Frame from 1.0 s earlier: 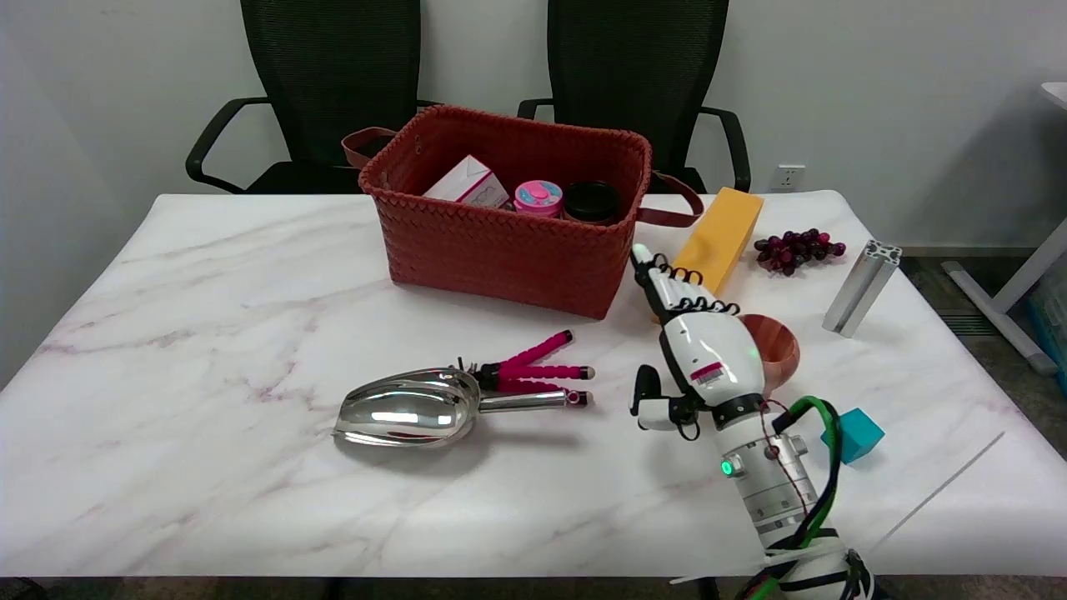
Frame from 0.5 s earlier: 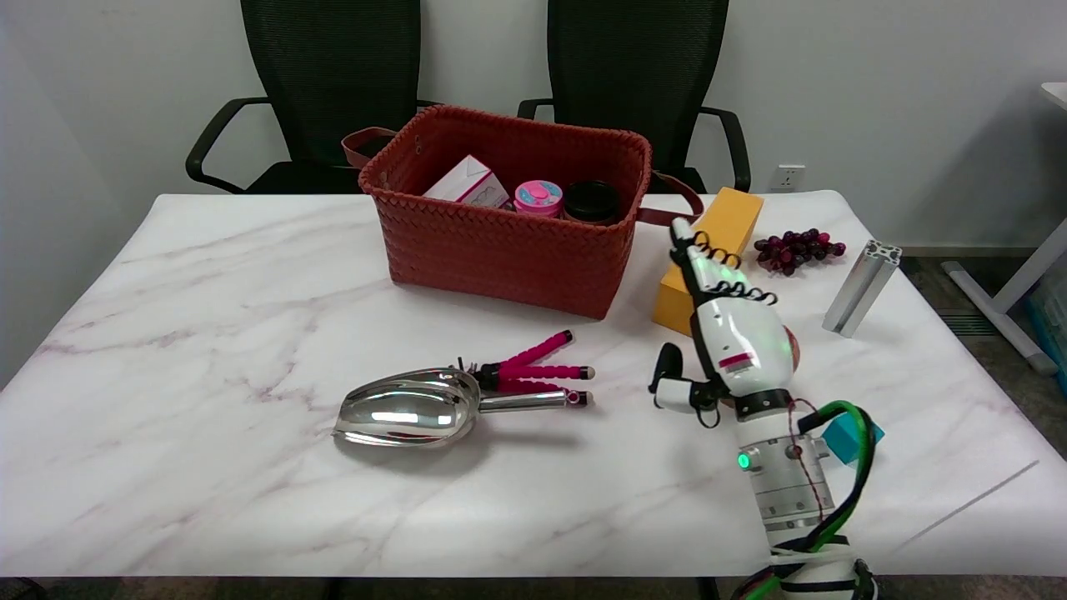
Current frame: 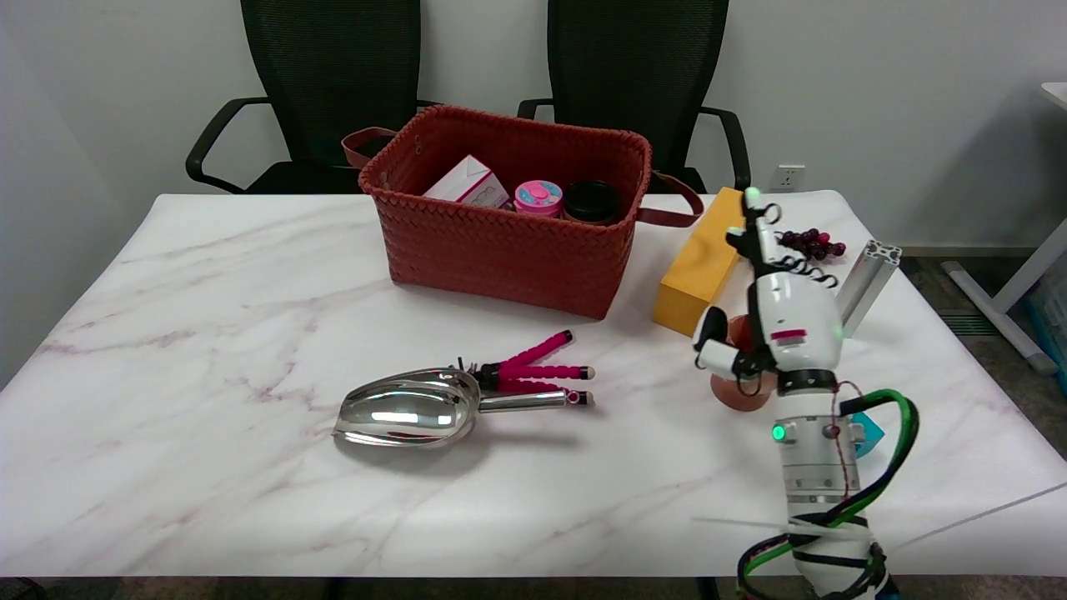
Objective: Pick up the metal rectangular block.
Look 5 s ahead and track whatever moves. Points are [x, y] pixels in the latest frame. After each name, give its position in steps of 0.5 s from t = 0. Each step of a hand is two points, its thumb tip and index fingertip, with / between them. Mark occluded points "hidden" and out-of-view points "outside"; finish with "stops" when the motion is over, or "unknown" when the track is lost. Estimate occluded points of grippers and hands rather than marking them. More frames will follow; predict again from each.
white five-fingered robot hand: [714, 312]/[750, 195] [725, 308]/[834, 193] [737, 305]/[917, 190] [790, 266]/[963, 201] [819, 249]/[980, 216] [824, 258]/[969, 235] [823, 262]/[954, 243] [821, 260]/[939, 241] [819, 257]/[923, 240] stops

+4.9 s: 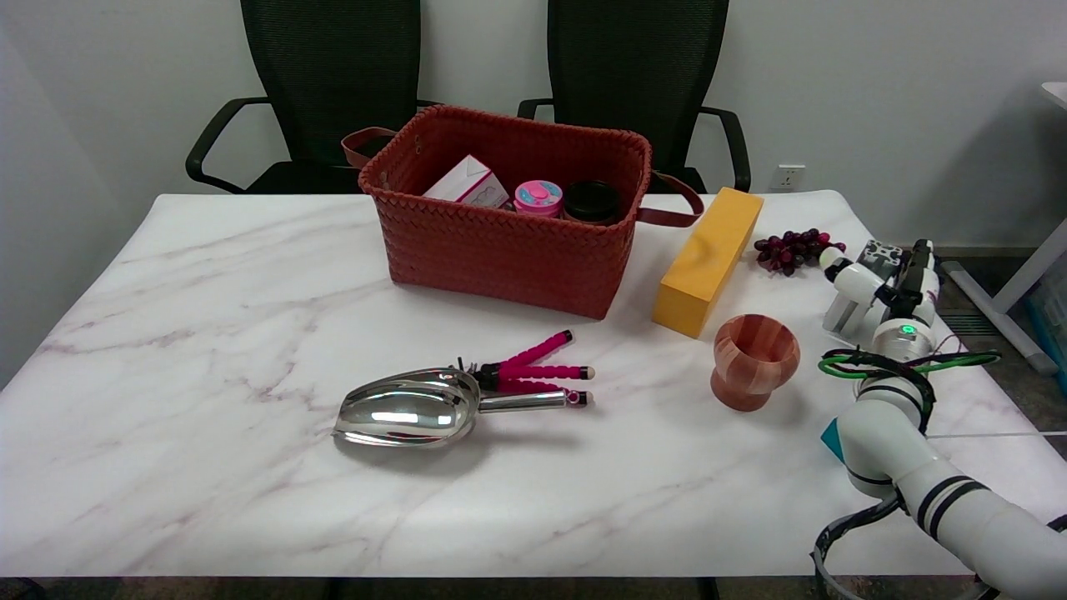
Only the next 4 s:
silver aluminum rectangular block: [862, 288] [862, 288] [862, 288] [862, 288] [866, 288] [869, 288] [869, 281] [854, 242] [845, 218]
white five-fingered robot hand: [825, 253]/[922, 242] [817, 250]/[909, 242] [820, 252]/[882, 247] [824, 253]/[855, 253] [828, 250]/[849, 256] [832, 247]/[843, 259] [832, 237]/[835, 254] [816, 198]/[820, 217] [807, 175]/[810, 195]

